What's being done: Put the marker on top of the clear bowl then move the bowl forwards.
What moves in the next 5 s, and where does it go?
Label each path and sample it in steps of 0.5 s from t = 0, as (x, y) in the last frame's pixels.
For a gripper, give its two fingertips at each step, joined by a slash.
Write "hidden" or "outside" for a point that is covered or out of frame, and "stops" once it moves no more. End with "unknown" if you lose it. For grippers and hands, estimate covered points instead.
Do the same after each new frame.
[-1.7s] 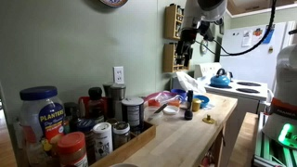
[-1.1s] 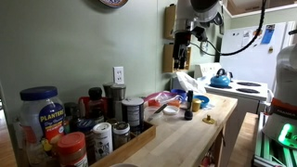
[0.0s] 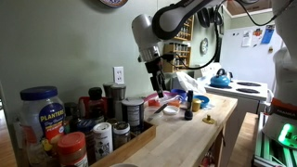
black marker: (161, 109) (161, 109) (161, 109) (161, 109) (161, 109) (161, 109) (160, 109) (159, 107) (158, 102) (156, 99) (155, 100)
black marker: (160, 109) (160, 109) (160, 109) (160, 109) (160, 109) (160, 109) (160, 109) (159, 106) (157, 102) (156, 99) (154, 100)
gripper: (165, 90)/(162, 97) (163, 94)/(161, 102) (164, 94)/(161, 102) (164, 96)/(162, 104) (165, 98)/(163, 106) (166, 102)/(164, 109) (165, 103)/(163, 108) (164, 104)/(164, 107) (165, 99)/(164, 101) (168, 92)/(168, 94) (164, 99)/(164, 101)

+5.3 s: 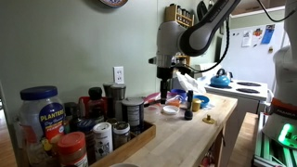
gripper: (163, 102)/(163, 104) (163, 105)/(163, 107) (162, 105)/(161, 107) (161, 105)/(161, 107) (161, 107)/(161, 109) (160, 107)/(160, 110) (161, 102)/(160, 108) (161, 92)/(163, 98) (161, 75)/(163, 78) (160, 73)/(162, 76) (157, 81)/(157, 86)

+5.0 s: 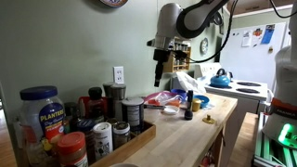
black marker: (154, 108) (154, 108) (154, 108) (154, 108) (155, 107) (155, 107) (156, 108) (157, 108) (164, 110) (171, 112) (180, 116)
black marker: (153, 106) (153, 106) (153, 106) (153, 106) (154, 106) (154, 106) (155, 107) (155, 107) (162, 109) (168, 110) (176, 114)
clear plastic bowl: (152, 114) (152, 114) (152, 114) (152, 114) (152, 114) (153, 114) (153, 114) (154, 115) (161, 117) (168, 119) (176, 125)
gripper: (157, 81)/(157, 86) (155, 91)/(154, 98) (155, 96)/(153, 103) (155, 99)/(153, 105) (153, 104)/(153, 106) (152, 105)/(152, 105) (152, 104)/(152, 104) (155, 105)/(155, 105) (157, 108)/(157, 108) (163, 109)/(164, 109) (170, 113)/(171, 113)

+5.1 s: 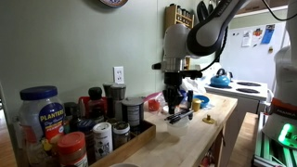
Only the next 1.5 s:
black marker: (181, 117) (184, 122) (181, 123) (185, 125)
black marker: (177, 115) (179, 119) (178, 122) (179, 122)
clear plastic bowl: (177, 126) (179, 131) (180, 135) (180, 135)
gripper: (171, 113)/(171, 114) (172, 118)/(172, 118) (171, 121)/(172, 121) (164, 110)/(173, 114)

